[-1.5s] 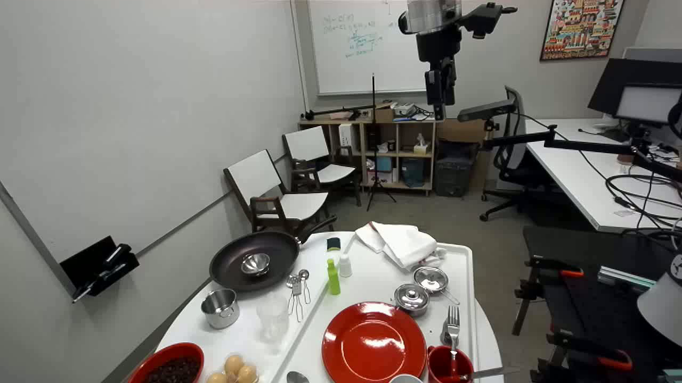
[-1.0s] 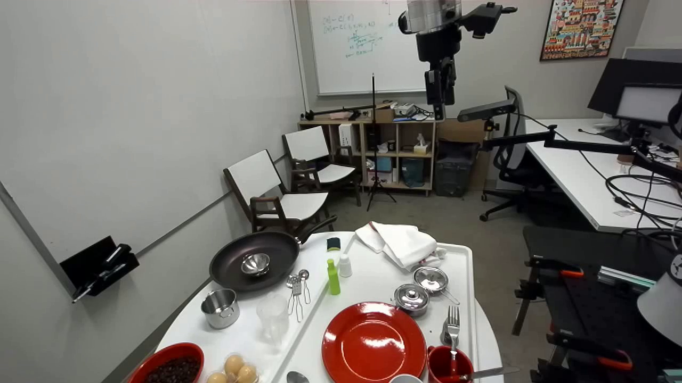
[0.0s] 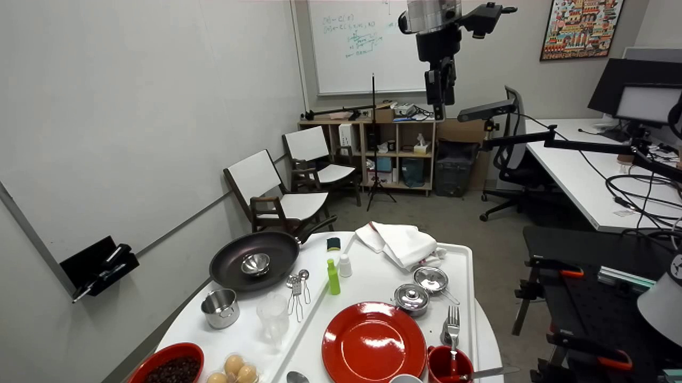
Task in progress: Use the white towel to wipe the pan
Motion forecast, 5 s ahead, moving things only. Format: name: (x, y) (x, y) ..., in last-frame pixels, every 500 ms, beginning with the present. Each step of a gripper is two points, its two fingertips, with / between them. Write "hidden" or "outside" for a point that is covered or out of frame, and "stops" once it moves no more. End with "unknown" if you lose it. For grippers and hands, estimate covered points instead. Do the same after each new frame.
gripper: (449, 104)/(440, 120) (436, 120)/(428, 136) (419, 150)/(410, 163) (422, 168)/(410, 178) (423, 186)/(409, 194) (416, 200)/(402, 208) (408, 209)/(394, 219) (410, 225)/(396, 236) (411, 222)/(398, 234) (408, 232)/(394, 244) (400, 237)/(389, 245)

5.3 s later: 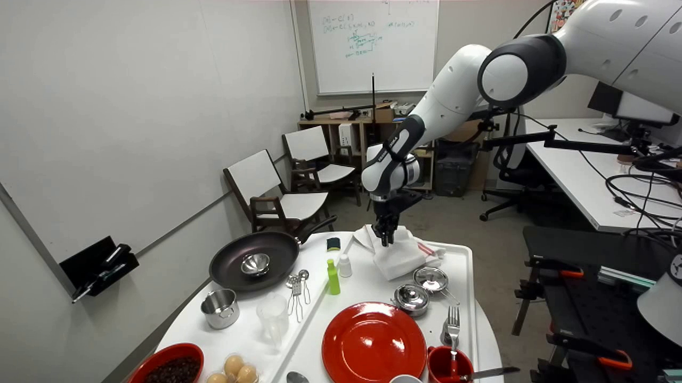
gripper: (391, 242)/(386, 246) (377, 243)/(375, 245) (388, 233)/(379, 240) (408, 223)/(395, 233) (413, 228)/(399, 239) (420, 231)/(404, 240) (419, 236)/(403, 245) (408, 234)/(393, 244) (398, 235)/(384, 245) (403, 236)/(389, 246) (408, 235)/(394, 245)

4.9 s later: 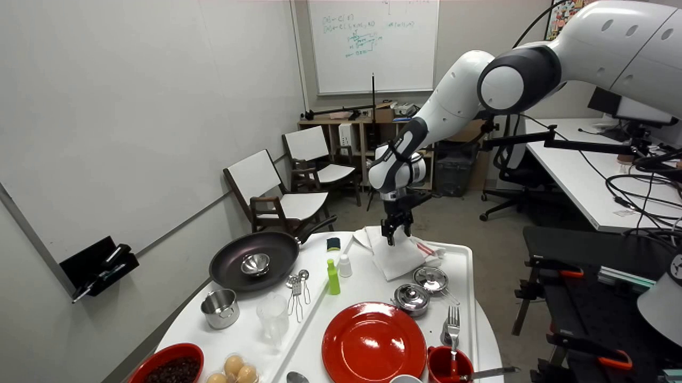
white towel with red stripes: (395, 251) (395, 251) (395, 251) (395, 250) (394, 249) (393, 247) (393, 246) (393, 244) (393, 242) (399, 235) (402, 236)
gripper: (408, 235)/(393, 245) (409, 236)/(394, 245) (409, 236)/(394, 245) (411, 238)/(396, 248) (417, 244)/(402, 255) (409, 248)/(401, 254) (401, 245)/(399, 248) (400, 244)/(398, 247) (400, 240)/(399, 243) (407, 234)/(406, 237) (410, 232)/(410, 236)

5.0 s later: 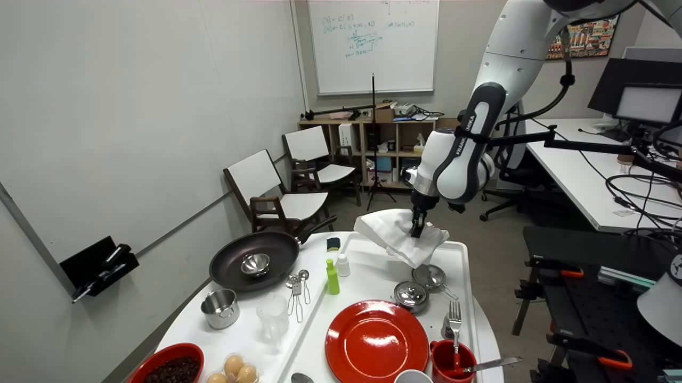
white towel with red stripes: (402, 236) (403, 229) (404, 222) (403, 221) (393, 235) (386, 242) (382, 262) (385, 284) (385, 286) (386, 287) (383, 295)
gripper: (410, 232)/(410, 236) (411, 227)/(412, 231) (414, 217)/(415, 222) (414, 216)/(416, 220) (405, 228)/(407, 233) (398, 233)/(402, 239) (396, 251)/(400, 257) (397, 271)/(402, 276) (397, 272)/(402, 278) (398, 273)/(403, 279) (394, 280)/(399, 285)

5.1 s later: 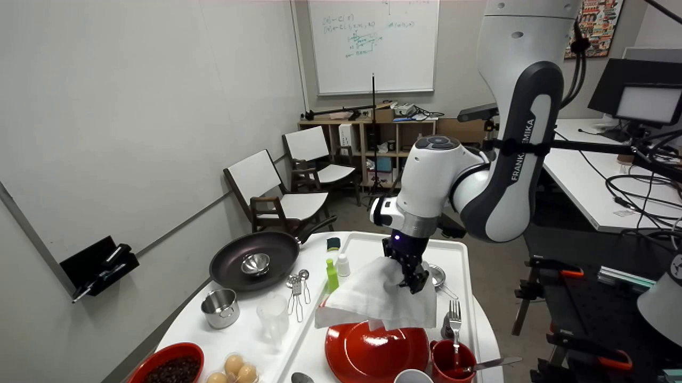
white towel with red stripes: (383, 298) (375, 304) (373, 317) (374, 328) (375, 338) (372, 337) (361, 313) (363, 318) (372, 339) (377, 349) (371, 333)
gripper: (392, 283)/(396, 288) (381, 289)/(386, 294) (382, 304)/(386, 310) (388, 320)/(392, 325) (396, 333)/(401, 337) (396, 333)/(402, 337) (371, 302)/(375, 307) (368, 301)/(372, 305) (390, 335)/(395, 339) (396, 338)/(403, 342) (384, 319)/(389, 322)

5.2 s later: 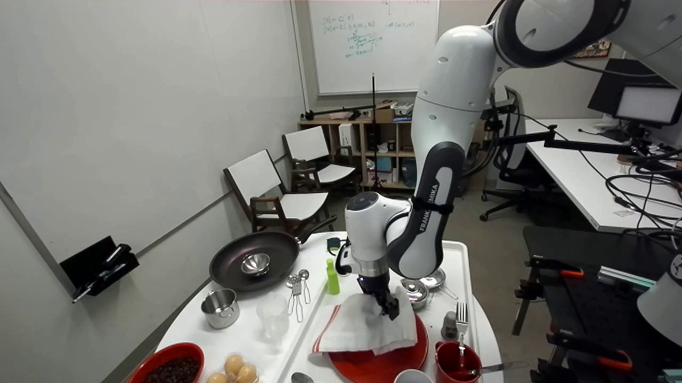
white towel with red stripes: (368, 324) (369, 334) (366, 324) (362, 311) (358, 300) (362, 322) (367, 340) (368, 338) (361, 313) (359, 288) (358, 260)
gripper: (377, 311)/(382, 315) (381, 323)/(386, 327) (389, 339)/(395, 342) (370, 303)/(374, 307) (365, 286)/(369, 290) (373, 316)/(377, 320) (385, 338)/(392, 342) (380, 325)/(386, 329) (370, 300)/(374, 304) (360, 276)/(363, 280) (366, 250)/(368, 254)

